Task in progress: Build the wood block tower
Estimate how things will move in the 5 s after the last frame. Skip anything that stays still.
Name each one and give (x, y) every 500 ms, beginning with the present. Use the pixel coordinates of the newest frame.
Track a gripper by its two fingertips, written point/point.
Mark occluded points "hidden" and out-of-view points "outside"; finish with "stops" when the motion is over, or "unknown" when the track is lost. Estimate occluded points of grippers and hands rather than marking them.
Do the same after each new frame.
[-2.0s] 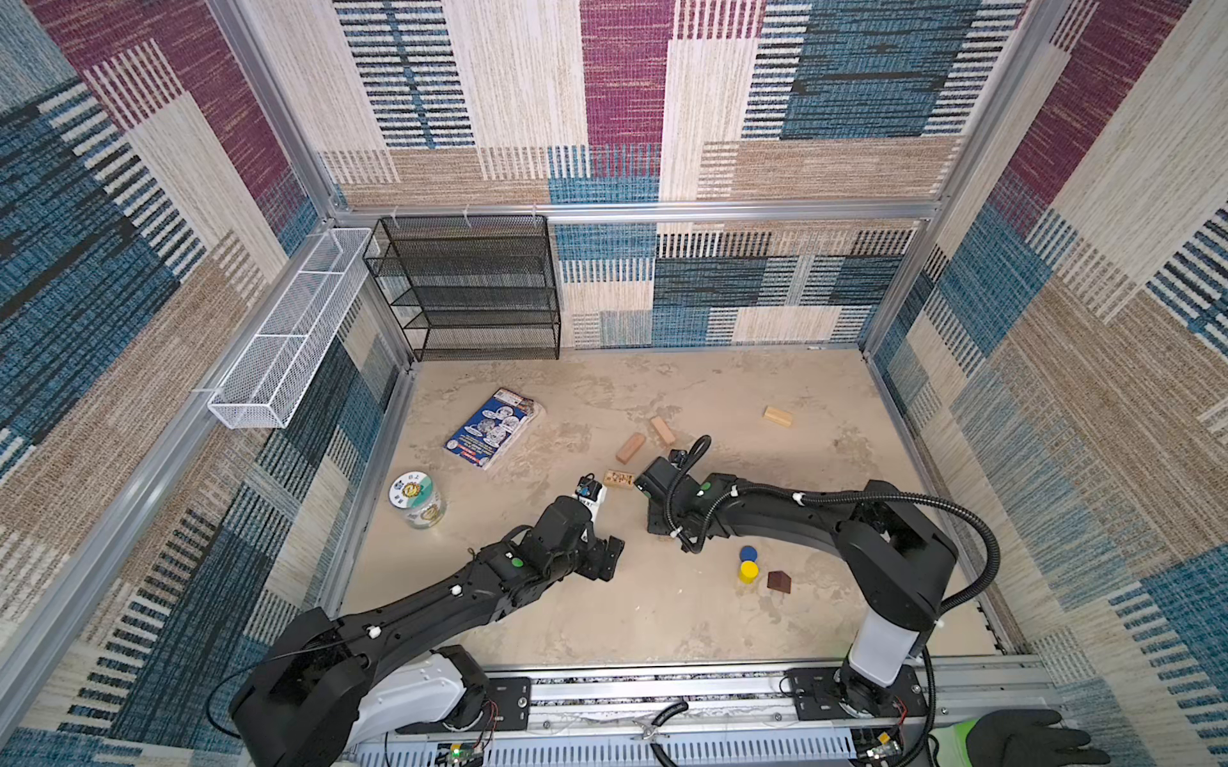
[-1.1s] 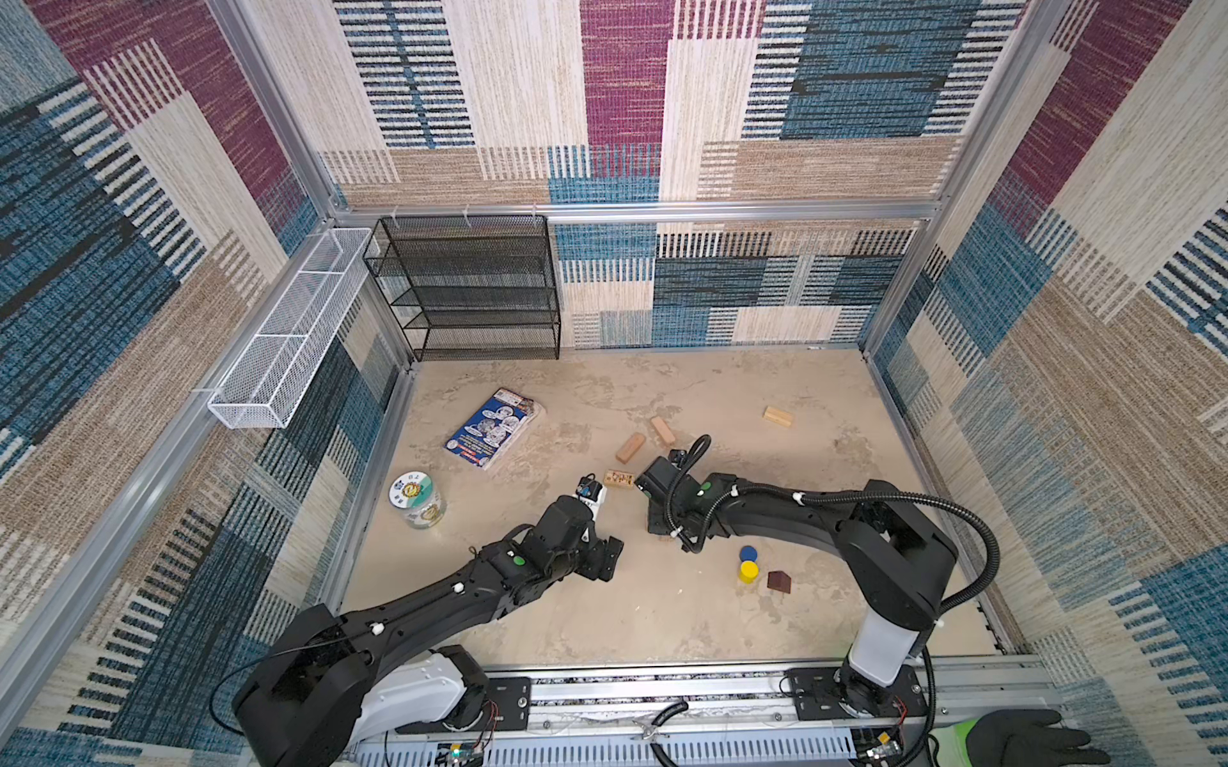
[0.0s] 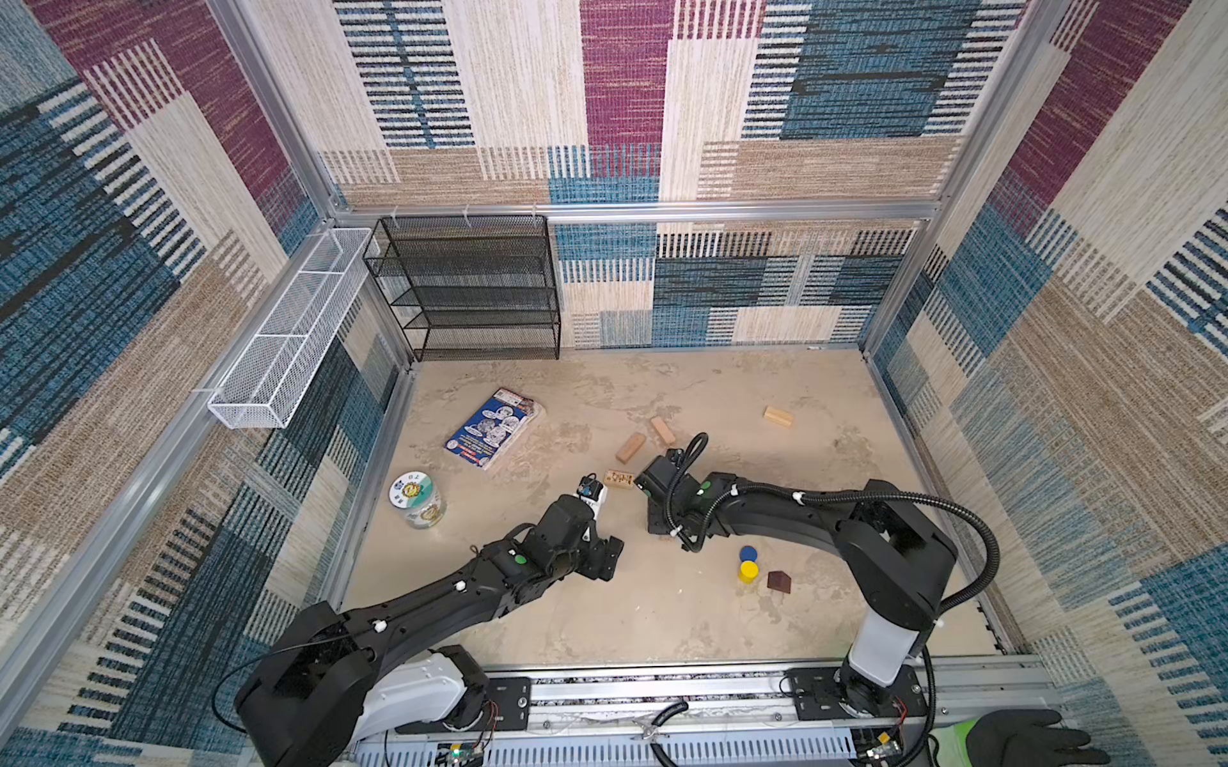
robot's left gripper: (581, 529)/(621, 546) (581, 529)/(622, 546) (581, 529)/(621, 545) (573, 504)/(617, 519) (559, 480)/(608, 491) (574, 440)/(623, 455) (582, 412)/(626, 432) (600, 409)/(640, 431) (599, 412)/(639, 433) stops
robot's right gripper: (658, 516)/(673, 517) (656, 516)/(675, 517) (648, 513)/(681, 513) (647, 504)/(688, 503) (649, 487)/(684, 476) (664, 483)/(702, 468) (679, 434)/(721, 418) (704, 413)/(755, 405) (687, 402)/(716, 395) (670, 405)/(695, 398) (718, 394)/(762, 401)

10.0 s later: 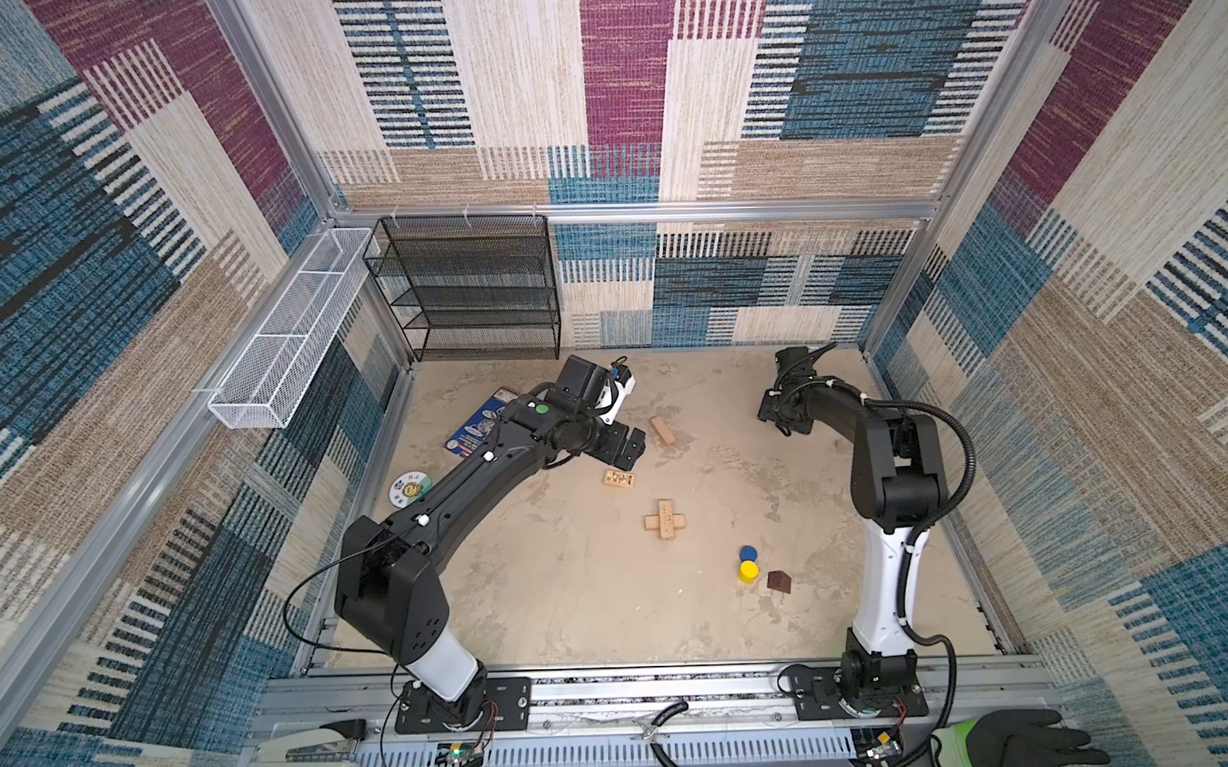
robot's left gripper: (599, 430)/(643, 449) (599, 430)/(643, 449) (598, 428)/(642, 447) (597, 427)/(642, 446) (602, 432)/(646, 449) (604, 435)/(648, 452) (610, 434)/(652, 449) (605, 432)/(648, 448) (592, 458)/(636, 474) (566, 459)/(613, 479) (559, 453)/(607, 473)
robot's right gripper: (768, 412)/(796, 421) (770, 411)/(795, 420) (767, 427)/(792, 435) (763, 439)/(788, 448) (737, 443)/(764, 449) (733, 449)/(760, 455) (735, 459)/(762, 468) (716, 460)/(743, 467) (674, 485)/(703, 489) (654, 503)/(684, 503) (651, 508)/(681, 508)

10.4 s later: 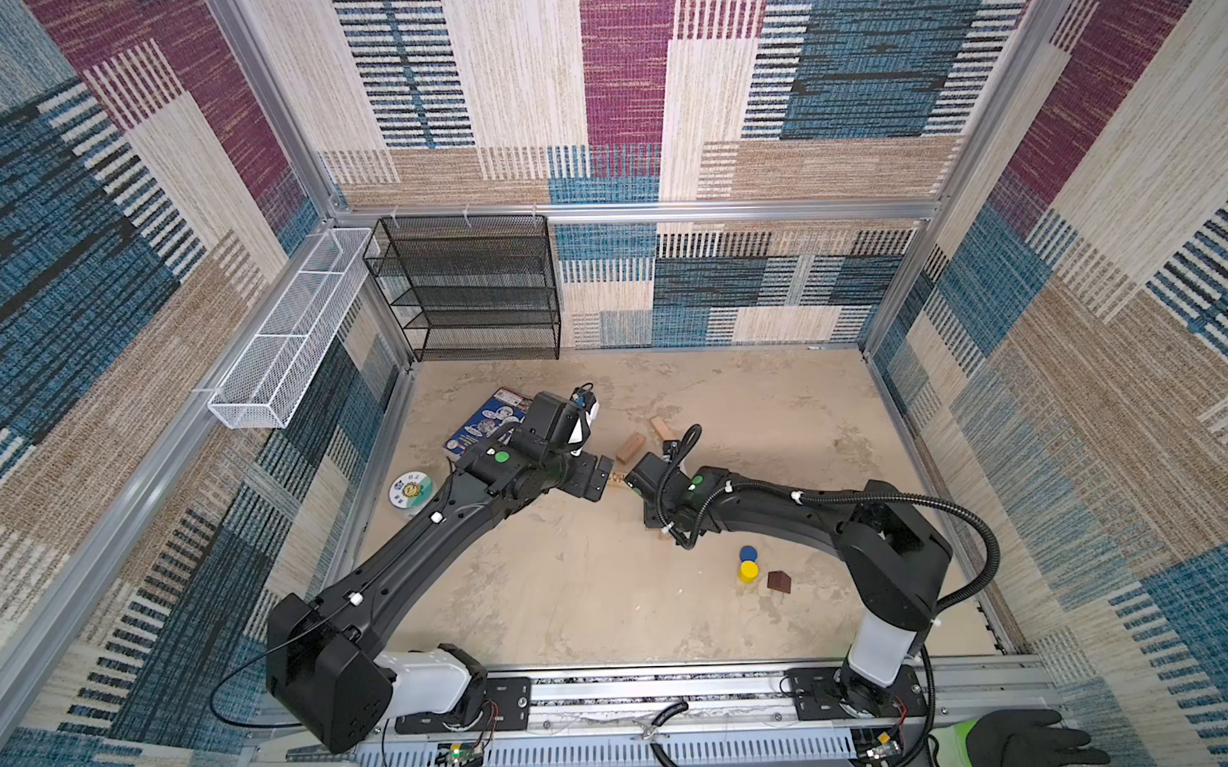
robot's left gripper: (558, 452)/(607, 472) (558, 452)/(607, 472) (558, 452)/(607, 472) (558, 452)/(607, 472) (558, 452)/(606, 472) (547, 450)/(596, 469) (522, 442)/(574, 458) (503, 463)/(558, 479) (503, 497)/(555, 515) stops
robot's right gripper: (653, 507)/(682, 507) (650, 507)/(679, 507) (650, 508)/(679, 507) (646, 508)/(683, 507) (643, 502)/(685, 501) (635, 479)/(675, 475) (596, 443)/(646, 441) (592, 448)/(636, 453) (590, 456)/(630, 461) (598, 464)/(636, 470) (599, 473)/(636, 477)

